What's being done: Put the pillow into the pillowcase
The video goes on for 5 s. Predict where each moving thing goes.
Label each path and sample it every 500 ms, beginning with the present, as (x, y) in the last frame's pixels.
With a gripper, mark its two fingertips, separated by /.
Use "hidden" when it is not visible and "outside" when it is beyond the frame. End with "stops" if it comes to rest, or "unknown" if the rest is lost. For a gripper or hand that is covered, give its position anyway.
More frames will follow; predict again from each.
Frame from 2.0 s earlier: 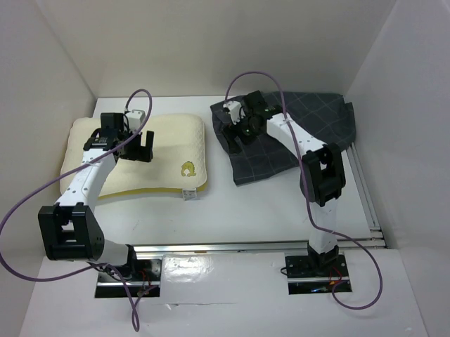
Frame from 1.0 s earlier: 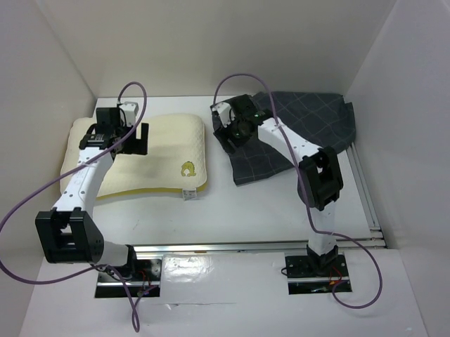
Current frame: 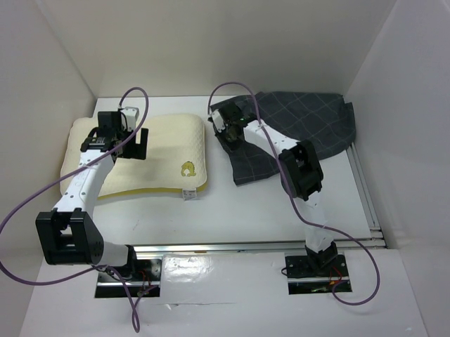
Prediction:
robot's right gripper: (232, 149)/(232, 149) (233, 152)/(240, 146) (229, 151)/(236, 145) (228, 148)/(231, 146) (224, 150)/(230, 145) (225, 153)/(230, 148) (229, 151)/(229, 151) (236, 148)/(236, 148) (254, 132)/(254, 132) (254, 142)/(254, 142) (234, 156)/(238, 152)

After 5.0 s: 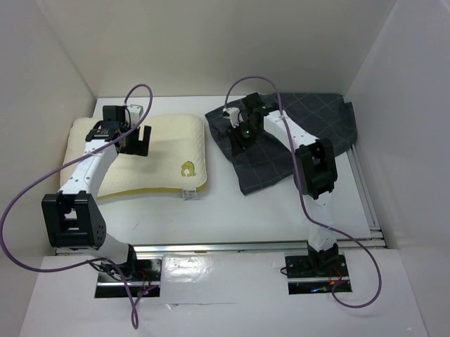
robot's right gripper: (234, 156)/(238, 152) (230, 144)/(235, 140) (225, 139)/(230, 136) (222, 138)/(227, 134) (218, 135)/(224, 131) (222, 131)/(222, 131) (250, 113)/(250, 113) (244, 123)/(258, 117) (246, 141)/(261, 136) (251, 140)/(265, 136) (252, 136)/(252, 136)

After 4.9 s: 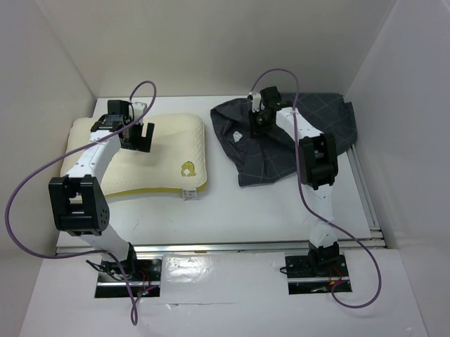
cream pillow with yellow band: (134, 154) (134, 155) (134, 154) (135, 152) (136, 151) (146, 154) (171, 160) (186, 162) (184, 150) (179, 140) (179, 135)
robot's left gripper: (127, 145)/(149, 149) (155, 147)/(170, 158) (166, 143)/(176, 160) (168, 136)/(178, 152) (175, 147)/(175, 148) (179, 148)/(179, 148) (200, 156)/(200, 156) (213, 157)/(213, 157) (215, 135)/(215, 135) (209, 133)/(209, 133) (214, 128)/(214, 128)
robot's right gripper: (251, 136)/(252, 136) (251, 137)/(251, 137) (250, 136)/(250, 136) (251, 137)/(251, 137) (253, 138)/(253, 138) (254, 130)/(254, 130) (255, 121)/(255, 121) (256, 120)/(256, 120) (254, 144)/(254, 144) (240, 145)/(240, 145) (234, 145)/(234, 145)

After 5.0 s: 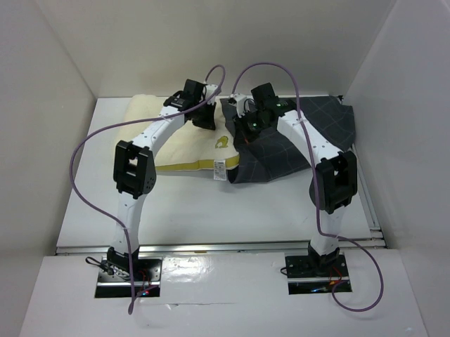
cream pillow with yellow band: (179, 135) (181, 133) (185, 134) (192, 136) (193, 138) (193, 138) (193, 138) (193, 138) (194, 137) (203, 128) (207, 126)
dark checked pillowcase: (289, 136) (289, 136) (288, 135) (286, 135) (287, 139) (287, 141) (287, 142) (287, 142) (288, 141) (292, 133) (296, 129)
robot's left gripper: (214, 128)/(214, 128) (220, 130)/(220, 130) (225, 130)/(225, 130) (232, 130)/(232, 130) (219, 133)/(231, 132) (182, 124)/(200, 130) (187, 145)/(200, 162) (185, 160)/(193, 181) (191, 152)/(196, 168) (201, 146)/(201, 146) (210, 132)/(210, 132)
robot's right gripper: (234, 145)/(234, 145) (234, 146)/(234, 146) (227, 138)/(227, 138) (218, 144)/(219, 144) (221, 146)/(234, 137) (236, 149)/(250, 139) (243, 122)/(256, 117) (243, 141)/(254, 135) (248, 143)/(260, 135) (256, 158)/(267, 149) (251, 166)/(263, 152)

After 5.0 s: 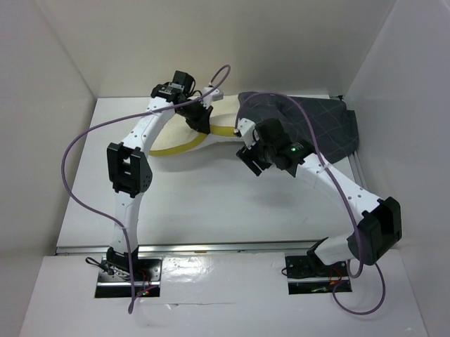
cream pillow with yellow band: (207, 126) (206, 127) (204, 128) (204, 128) (203, 128) (200, 131) (202, 130) (198, 140) (196, 161) (196, 165) (196, 165)
dark checked pillowcase: (296, 129) (297, 128) (299, 128) (298, 127) (298, 126) (295, 123) (291, 123) (285, 135) (288, 152) stops
robot's left gripper: (210, 132)/(210, 132) (210, 134)/(210, 134) (209, 135)/(209, 135) (210, 131)/(210, 131) (212, 130)/(212, 130) (212, 133)/(212, 133) (212, 131)/(212, 131) (208, 139)/(208, 139) (202, 168)/(212, 182) (191, 118)/(205, 129) (182, 132)/(194, 139)
robot's right gripper: (251, 165)/(263, 152) (248, 152)/(262, 141) (245, 135)/(245, 135) (230, 130)/(236, 126) (250, 130)/(260, 124) (248, 119)/(248, 119) (224, 130)/(224, 130) (223, 133)/(238, 124) (240, 108)/(257, 101) (234, 120)/(248, 112) (234, 128)/(247, 120)

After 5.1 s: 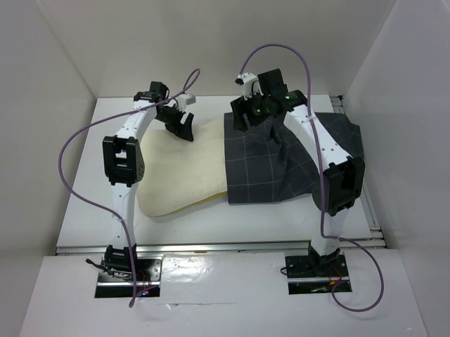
cream pillow with yellow band: (196, 165) (194, 159) (193, 140) (197, 136) (199, 139) (197, 143) (197, 143) (198, 143) (196, 146) stops
dark checked pillowcase: (289, 156) (287, 154) (287, 144) (290, 137) (292, 138) (291, 142) (292, 143) (293, 144) (292, 143) (291, 135) (290, 135)
robot's left gripper: (184, 134)/(193, 141) (186, 140)/(186, 140) (190, 97)/(190, 97) (198, 110)/(198, 110) (200, 111)/(200, 111) (200, 112)/(200, 112) (199, 115)/(199, 115) (203, 117)/(203, 117) stops
robot's right gripper: (234, 128)/(247, 120) (235, 114)/(251, 107) (234, 97)/(251, 90) (249, 85)/(268, 81) (238, 87)/(255, 81) (234, 93)/(250, 87) (236, 85)/(252, 80) (246, 88)/(256, 86) (246, 89)/(246, 89) (221, 94)/(221, 94) (217, 94)/(217, 94)

